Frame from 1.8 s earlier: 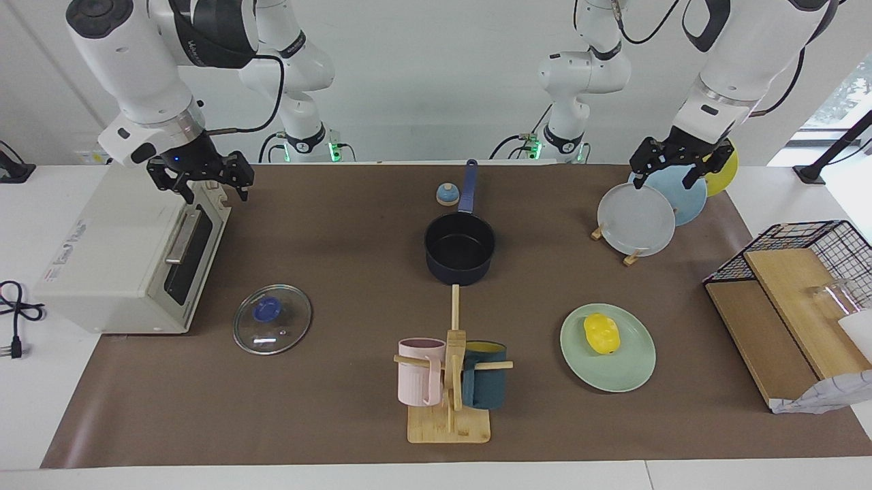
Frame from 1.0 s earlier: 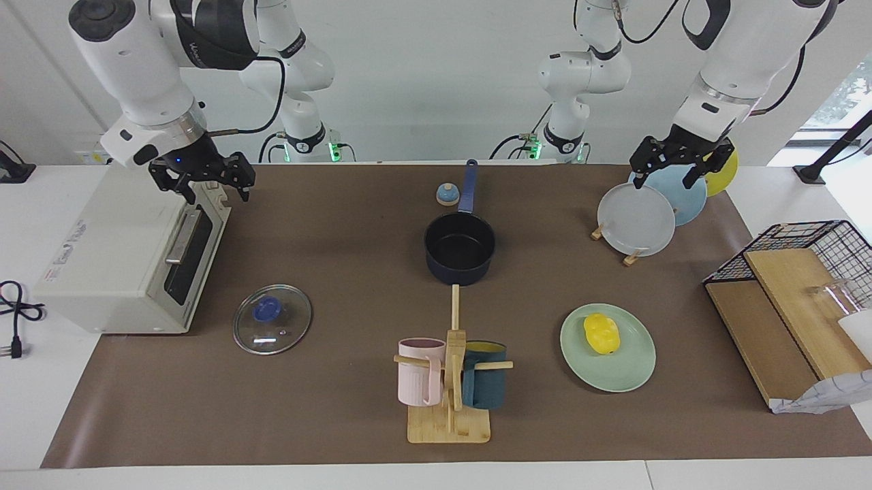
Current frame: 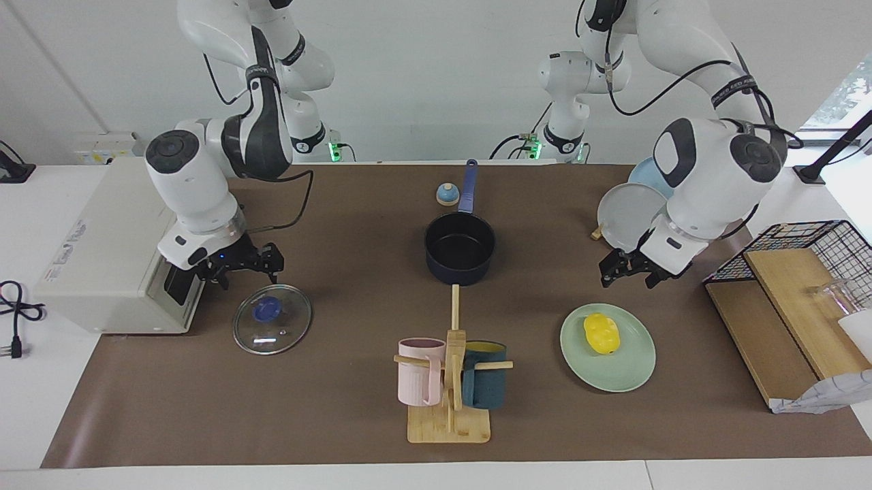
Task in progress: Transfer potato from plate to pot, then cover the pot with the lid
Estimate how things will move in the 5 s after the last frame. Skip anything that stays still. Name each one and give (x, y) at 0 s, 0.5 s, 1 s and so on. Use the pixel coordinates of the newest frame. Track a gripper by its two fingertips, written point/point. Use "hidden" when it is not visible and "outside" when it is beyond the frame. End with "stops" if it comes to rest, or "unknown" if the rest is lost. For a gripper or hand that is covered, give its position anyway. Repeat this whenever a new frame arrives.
yellow potato: (601, 333) (601, 334) (602, 335) (603, 337) (604, 338) (610, 315) (554, 238) (482, 220) (463, 237) (459, 243) (456, 244)
glass lid with blue knob: (272, 318) (272, 318) (272, 318) (272, 318) (272, 318) (272, 318) (272, 318) (268, 295) (283, 267) (296, 260) (307, 258)
robot's left gripper: (608, 284)/(649, 284) (589, 320)/(630, 321) (587, 331)/(627, 331) (586, 337)/(624, 334) (588, 338)/(619, 334) (595, 323)/(622, 320) (542, 233)/(569, 228) (461, 219)/(486, 217) (448, 240)/(472, 238) (442, 248)/(465, 246) (443, 248)/(466, 247)
robot's right gripper: (227, 286)/(272, 280) (246, 307)/(287, 299) (246, 313)/(286, 304) (248, 314)/(285, 306) (249, 314)/(284, 306) (249, 316)/(284, 308) (254, 316)/(281, 310) (248, 298)/(277, 291) (263, 260)/(293, 251) (284, 256)/(315, 247) (284, 256)/(315, 247)

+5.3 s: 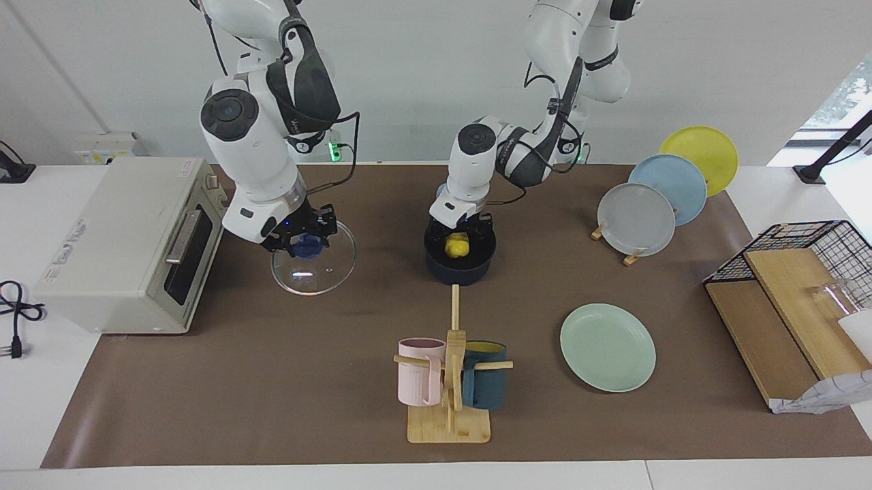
glass lid with blue knob: (313, 256) (334, 253) (421, 241) (459, 237) stops
robot's left gripper: (440, 247)/(473, 245) (498, 228)/(538, 224) (631, 211)/(675, 211) (646, 194)/(691, 194) (642, 181)/(688, 181) (639, 180)/(686, 180) (639, 179)/(686, 180) (642, 180)/(689, 180) stops
robot's right gripper: (292, 254)/(323, 245) (315, 250)/(345, 242) (418, 230)/(447, 225) (446, 232)/(472, 229) (449, 232)/(474, 229) (448, 233)/(474, 229) (450, 234)/(475, 230) (449, 234)/(474, 229) (448, 234)/(473, 229) (446, 234)/(473, 229) (438, 234)/(474, 228)

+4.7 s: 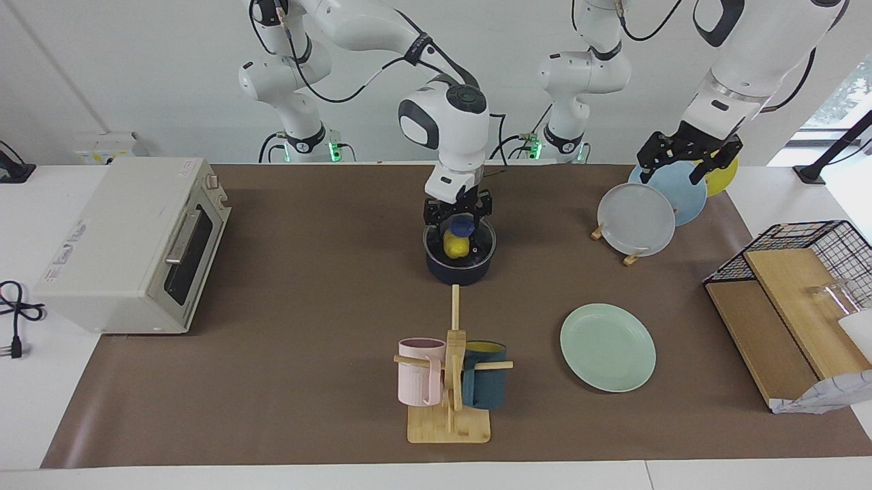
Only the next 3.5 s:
robot's right gripper: (439, 234)/(473, 228) (436, 234)/(473, 228) (370, 230)/(414, 232) (237, 203)/(286, 207) (194, 183)/(243, 188) (193, 192)/(242, 196) (186, 192)/(235, 195) (184, 192)/(233, 195)

